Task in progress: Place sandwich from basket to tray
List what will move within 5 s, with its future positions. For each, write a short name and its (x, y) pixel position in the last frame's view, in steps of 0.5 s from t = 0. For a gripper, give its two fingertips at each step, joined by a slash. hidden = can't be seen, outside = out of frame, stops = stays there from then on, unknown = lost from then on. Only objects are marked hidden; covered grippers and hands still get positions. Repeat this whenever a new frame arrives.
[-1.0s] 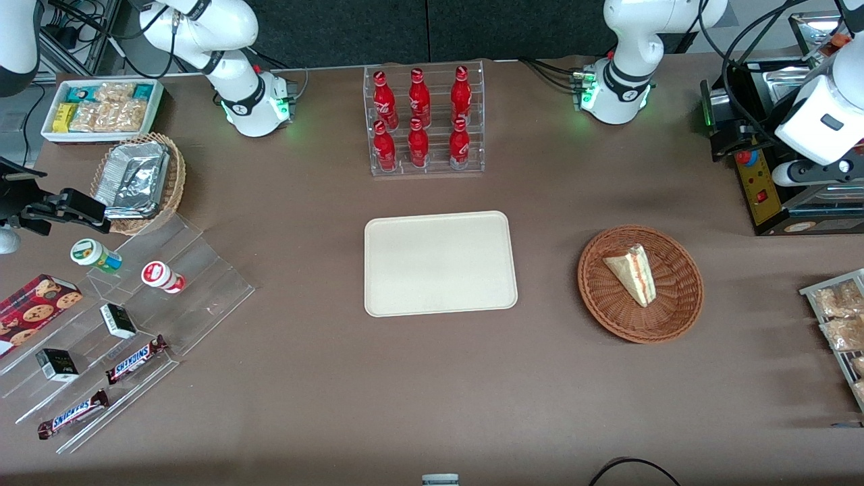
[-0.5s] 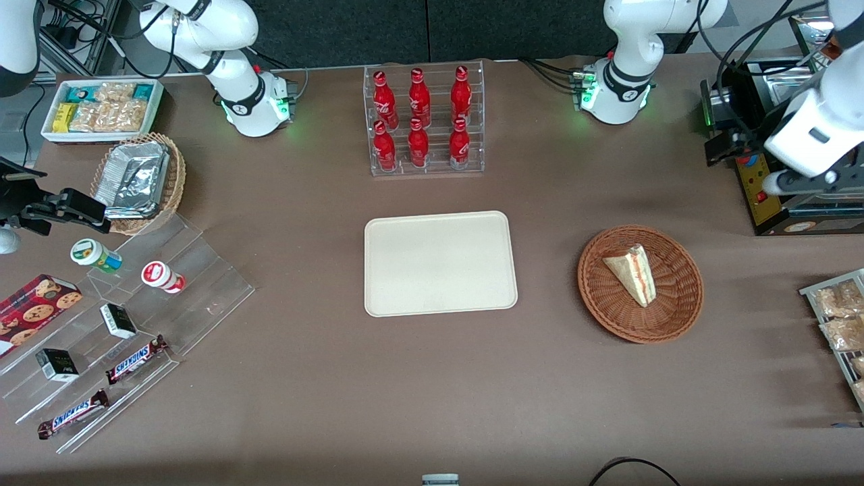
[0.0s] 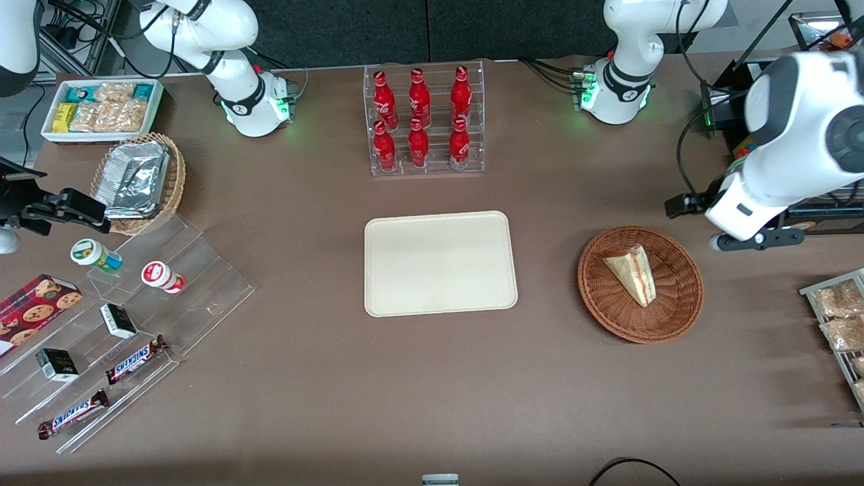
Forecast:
wrapped triangular sandwich: (633, 274) (633, 274) (633, 274) (633, 274) (633, 274) (627, 273) (578, 271) (509, 272) (480, 270) (464, 268) (447, 265)
gripper: (673, 213)/(720, 208) (653, 246)/(692, 232) (637, 270)/(669, 251) (626, 273)/(657, 255) (627, 266)/(639, 258) (624, 262)/(631, 257) (577, 257)/(584, 254) (504, 258)/(511, 257) (459, 258)/(465, 256) (447, 258)/(453, 257) (446, 249)/(452, 248)

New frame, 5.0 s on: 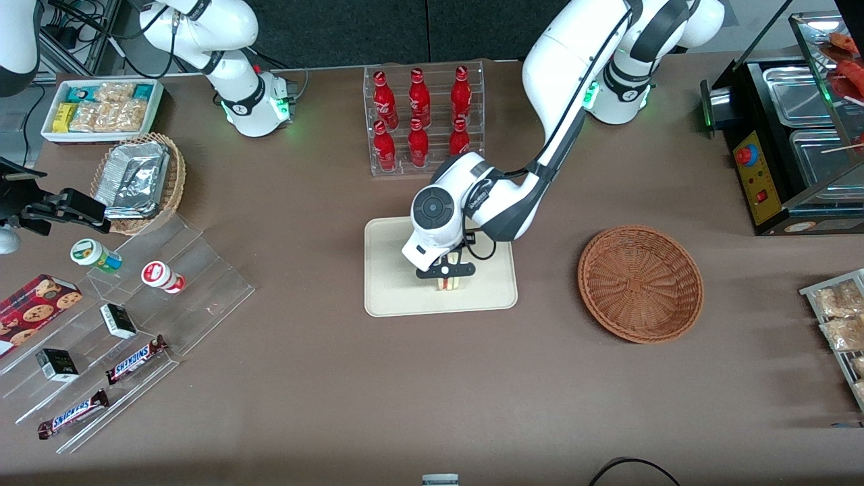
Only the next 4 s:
gripper: (446, 248)/(452, 248) (446, 248)/(452, 248) (437, 253)/(455, 251) (428, 258)/(464, 255) (468, 265)/(508, 269) (551, 277)/(596, 280) (627, 262)/(673, 266) (683, 224)/(733, 227) unknown

